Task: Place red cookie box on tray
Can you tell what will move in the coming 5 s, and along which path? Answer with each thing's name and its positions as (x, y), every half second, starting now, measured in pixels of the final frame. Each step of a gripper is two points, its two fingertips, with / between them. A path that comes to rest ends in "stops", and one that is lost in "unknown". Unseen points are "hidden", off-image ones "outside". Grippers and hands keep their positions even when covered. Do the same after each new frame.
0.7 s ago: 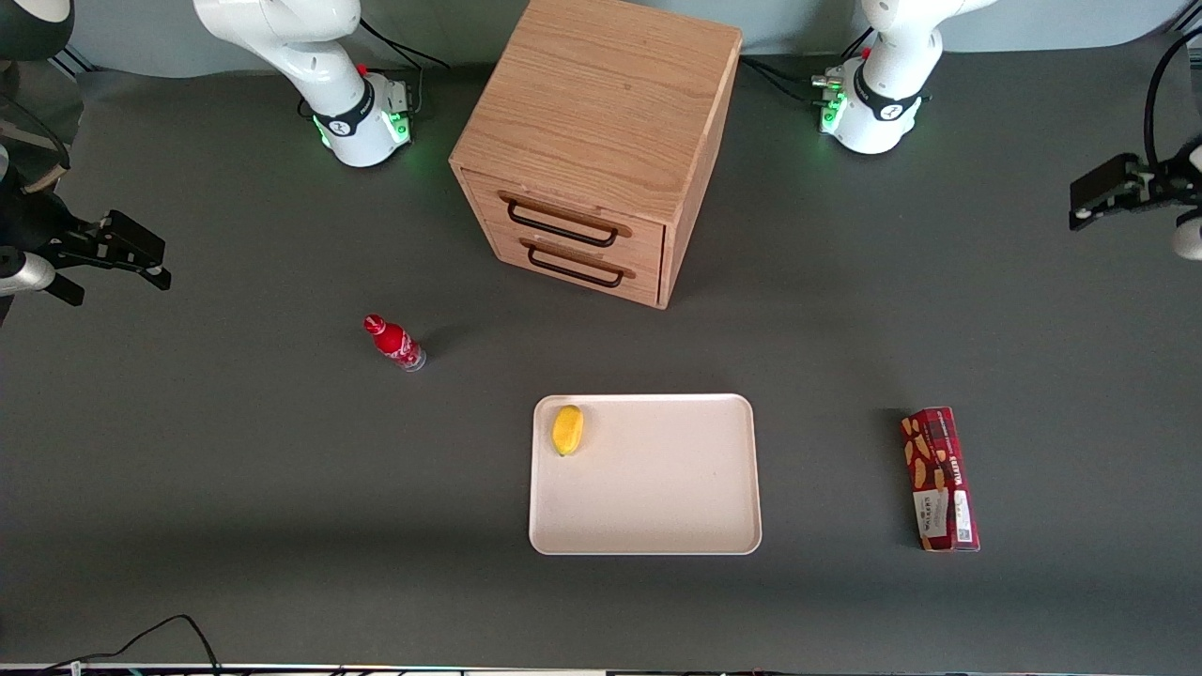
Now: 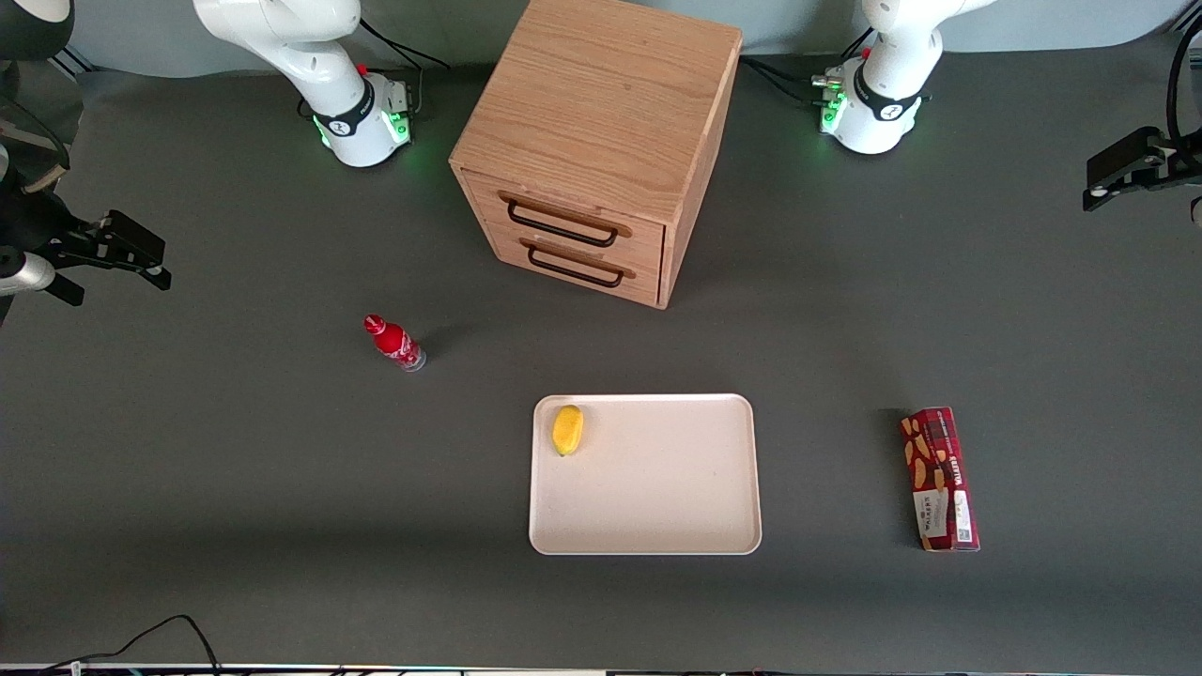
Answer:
red cookie box: (941, 479) (941, 479) (941, 479) (941, 479) (941, 479) (919, 458) (887, 427) (853, 400) (793, 433) (733, 466) (727, 469)
gripper: (1086, 205)/(1186, 214) (1075, 286)/(1168, 297) (998, 455)/(1066, 459) (948, 494)/(1006, 495) (921, 485)/(967, 487) (941, 489)/(949, 489) (966, 466)/(975, 466) (843, 408)/(853, 407) (736, 472)/(744, 471) (724, 478)/(731, 477) (721, 478)/(736, 478)

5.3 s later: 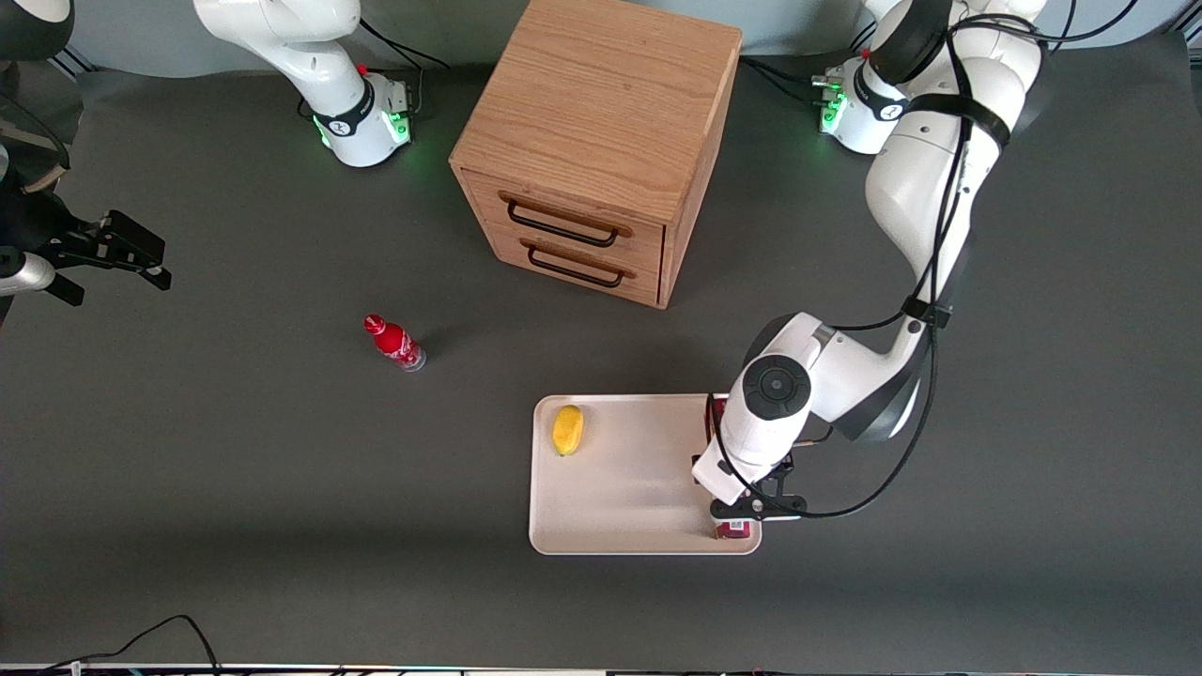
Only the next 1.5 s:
gripper: (713, 484)/(753, 482) (783, 463)/(848, 455) (956, 361)/(1035, 365) (1057, 264)/(1150, 272)

